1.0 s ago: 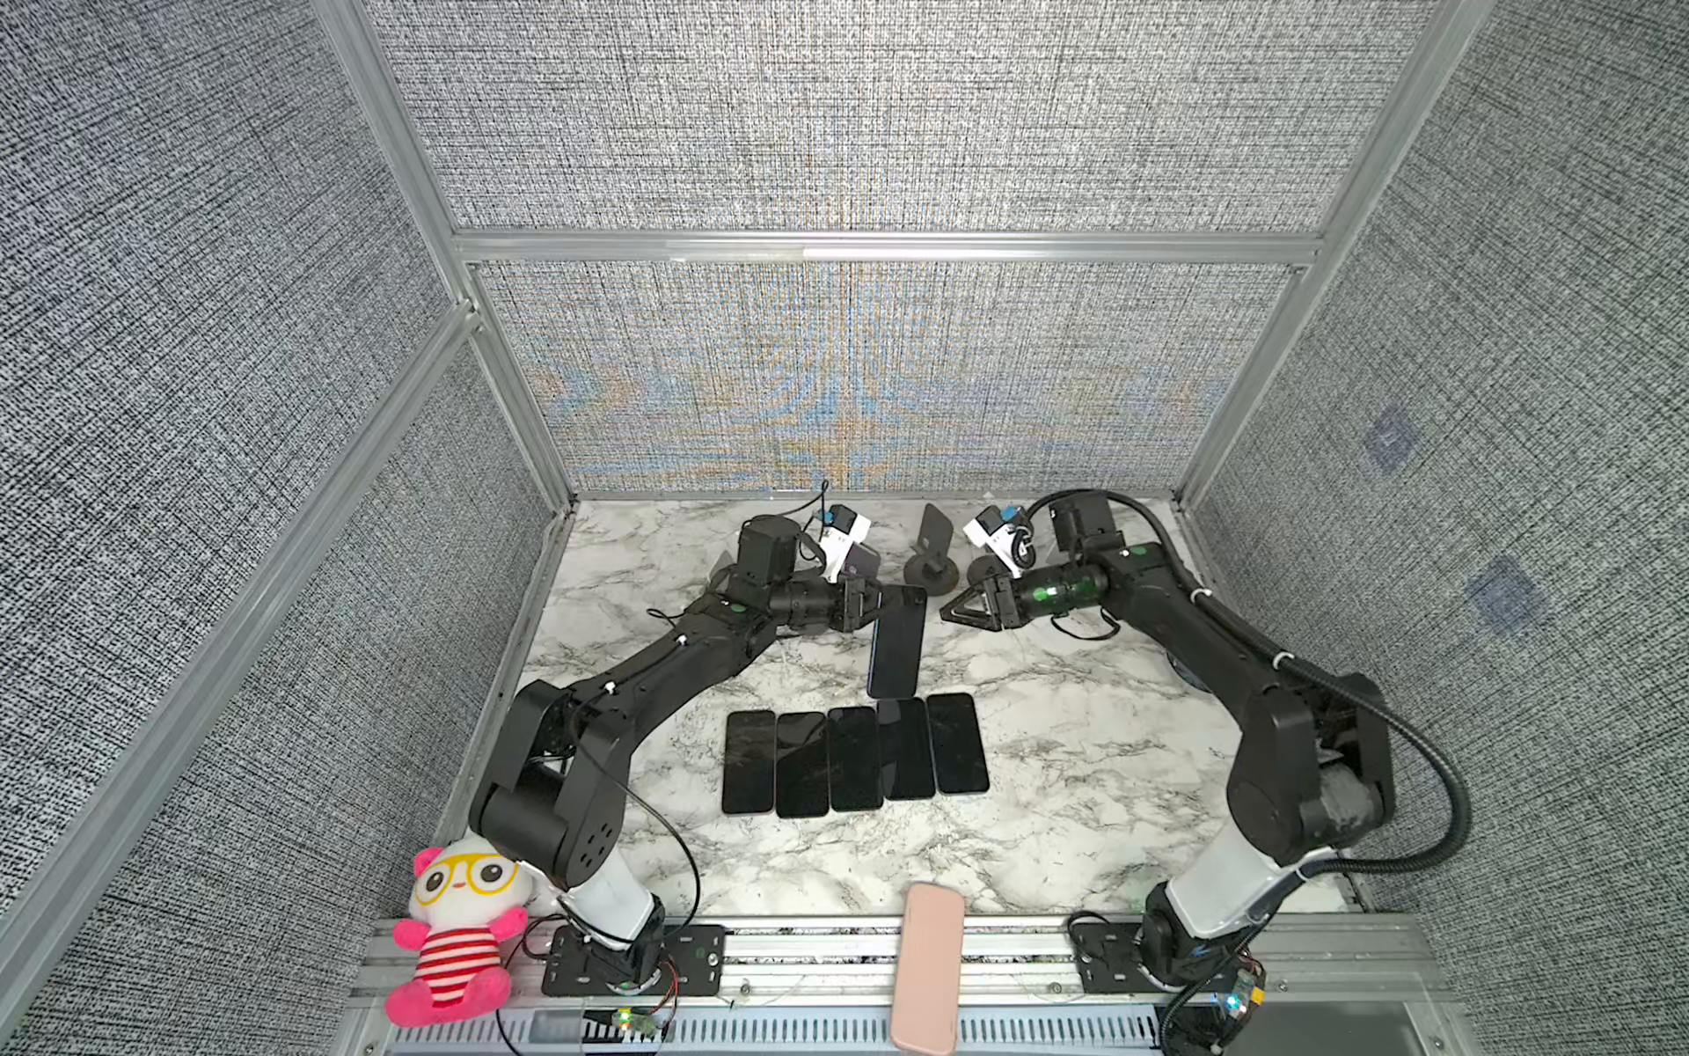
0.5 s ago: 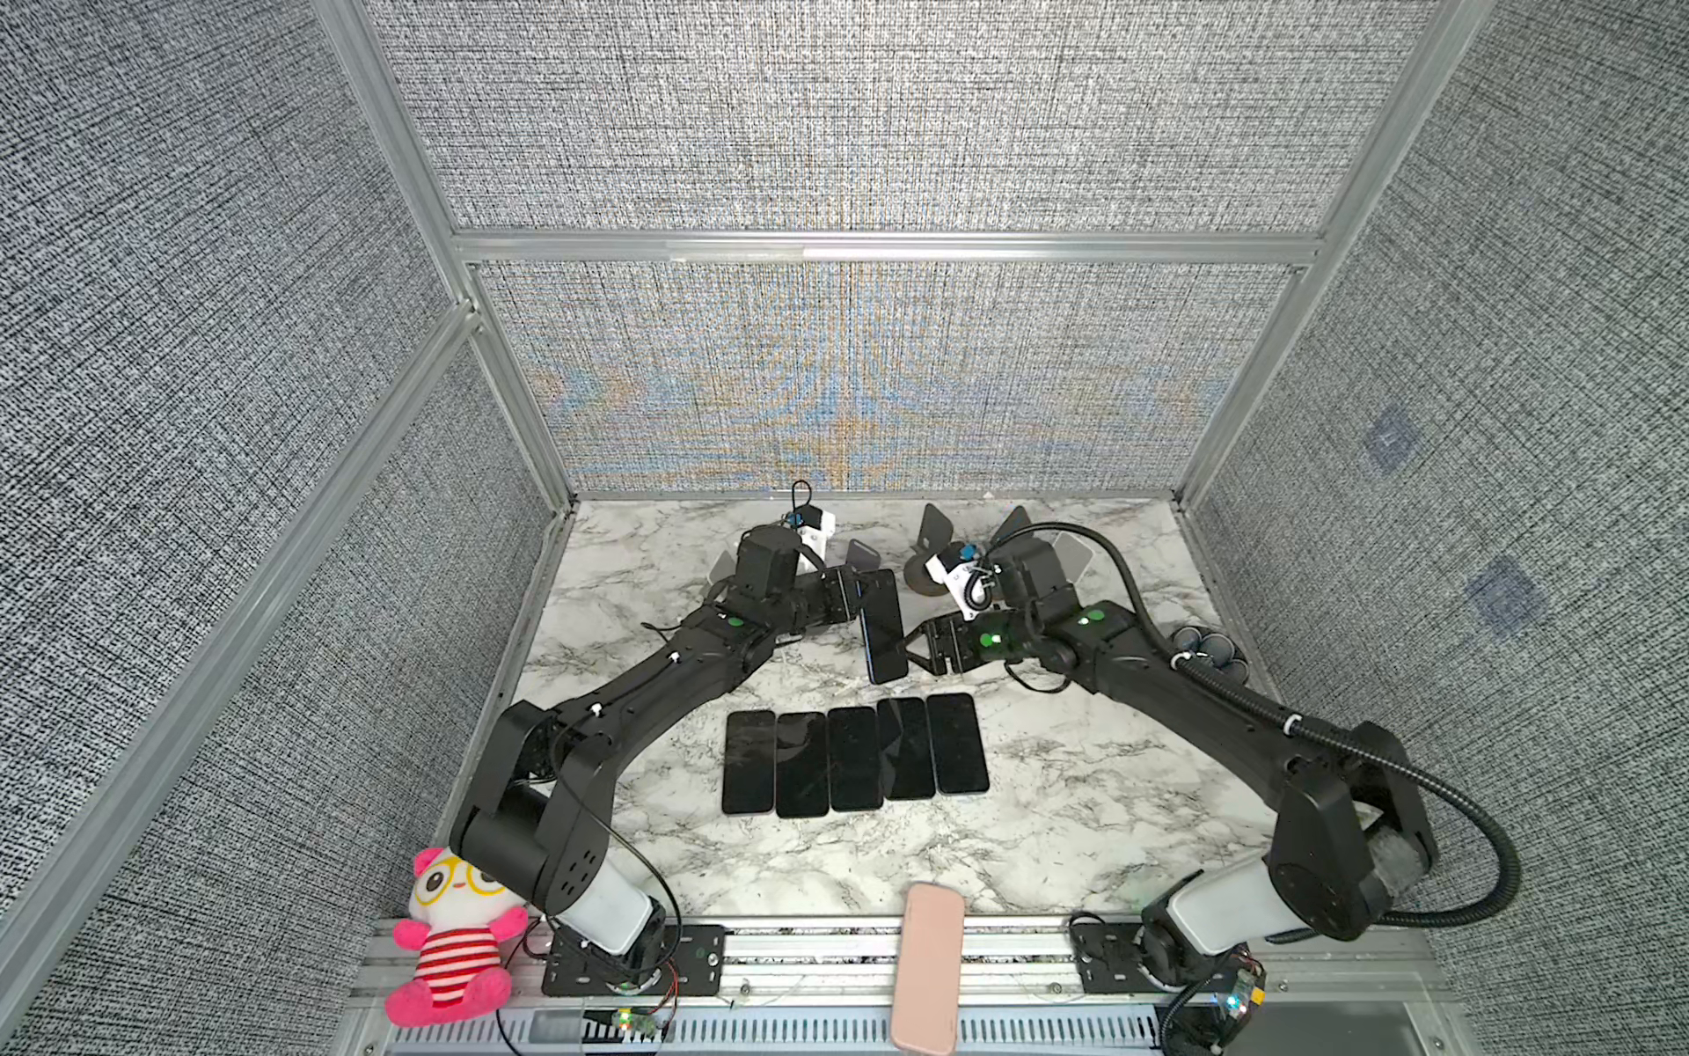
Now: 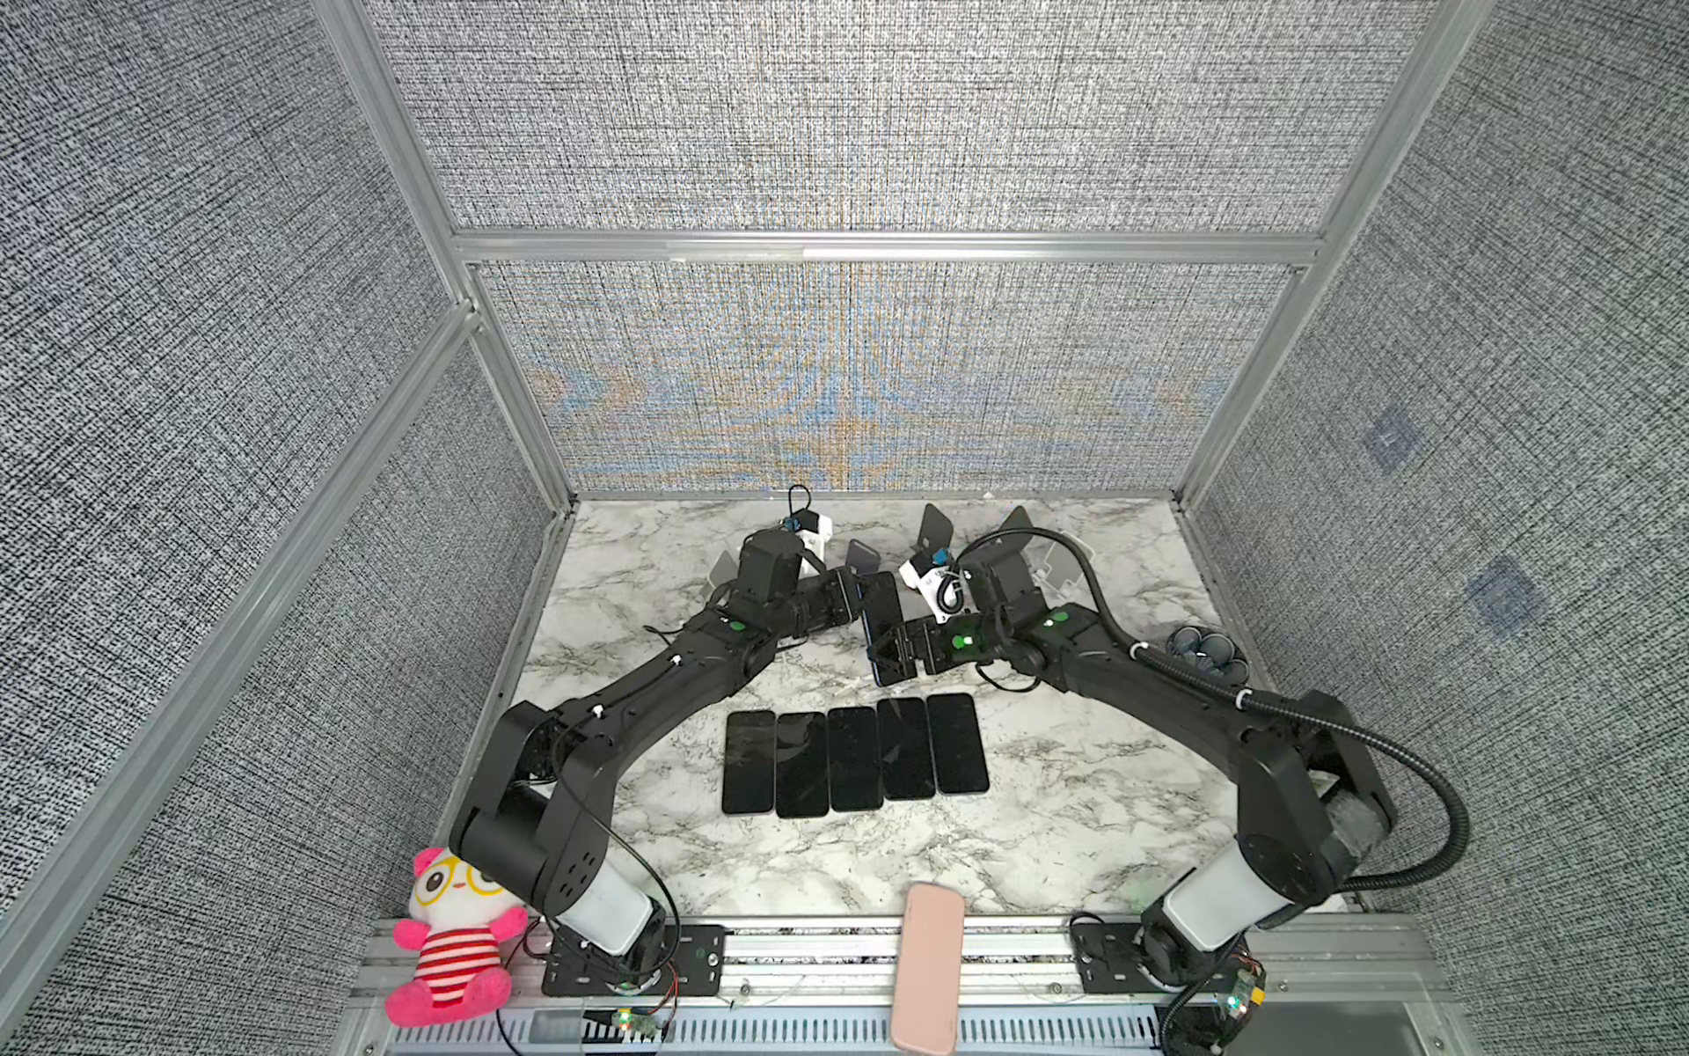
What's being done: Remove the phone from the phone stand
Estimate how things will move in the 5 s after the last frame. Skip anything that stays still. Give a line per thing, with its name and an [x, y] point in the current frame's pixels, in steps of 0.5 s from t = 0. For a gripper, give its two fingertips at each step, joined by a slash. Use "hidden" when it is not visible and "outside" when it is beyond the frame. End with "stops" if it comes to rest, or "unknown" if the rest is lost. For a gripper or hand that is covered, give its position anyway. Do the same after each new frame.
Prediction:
black smartphone: [884, 628] [884, 626] [895, 618] [963, 665] [1011, 726] [1013, 730] stops
robot's left gripper: [871, 587]/[875, 586] [872, 584]/[876, 583] [861, 587]/[885, 580] [811, 592]/[859, 586] [741, 654]/[789, 640] [743, 682]/[786, 665] [739, 681]/[781, 664] [739, 681]/[780, 664] [740, 678]/[780, 662] [730, 682]/[771, 665] [695, 730]/[738, 707]
robot's right gripper: [869, 653]/[908, 641] [866, 654]/[902, 643] [874, 647]/[903, 639] [947, 693]/[983, 685] [997, 754]/[1037, 748] [997, 755]/[1037, 751] [997, 763]/[1037, 761] [995, 763]/[1041, 761] [993, 763]/[1042, 761] [1019, 734]/[1066, 735] [1056, 724]/[1062, 724]

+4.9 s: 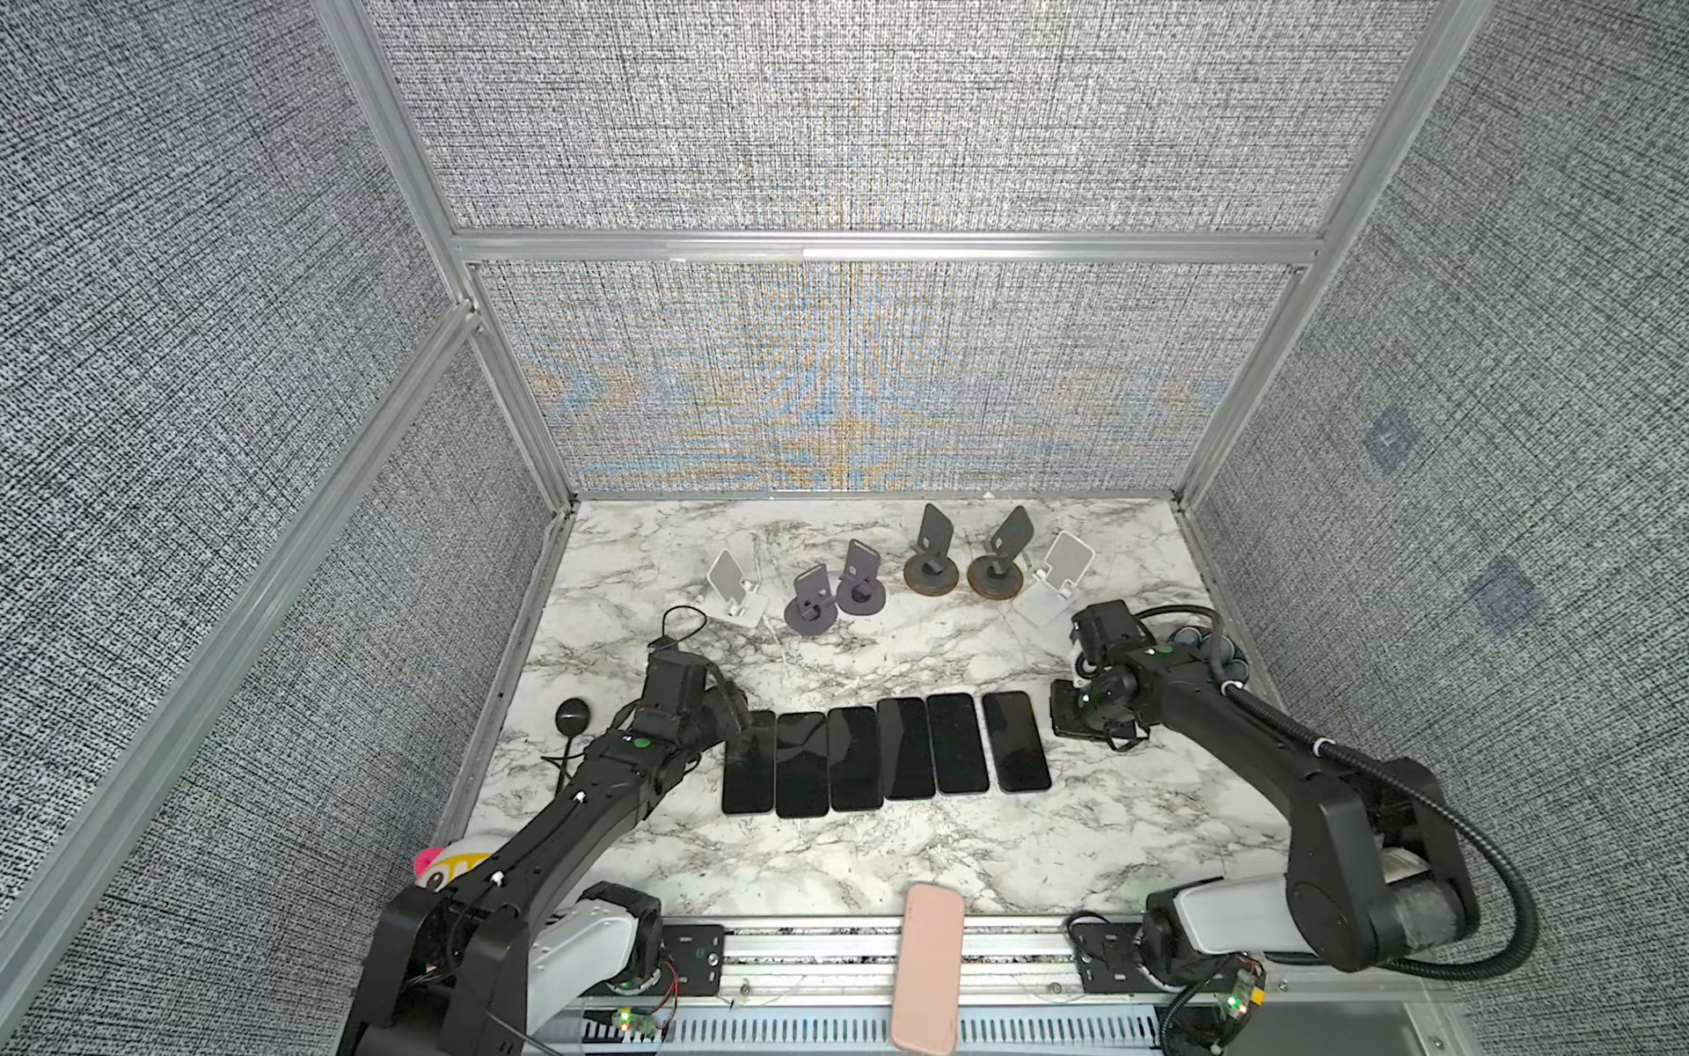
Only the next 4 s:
robot's left gripper: [701, 718]/[743, 697] [699, 747]/[739, 721] [711, 734]/[749, 707] [693, 715]/[735, 688] [591, 666]/[662, 641] [585, 663]/[651, 647] [593, 647]/[659, 632] stops
robot's right gripper: [1059, 725]/[1066, 726] [1048, 732]/[1049, 732] [1033, 732]/[1035, 732] [1035, 699]/[1054, 703] [1059, 648]/[1127, 651] [1070, 648]/[1137, 650] stops

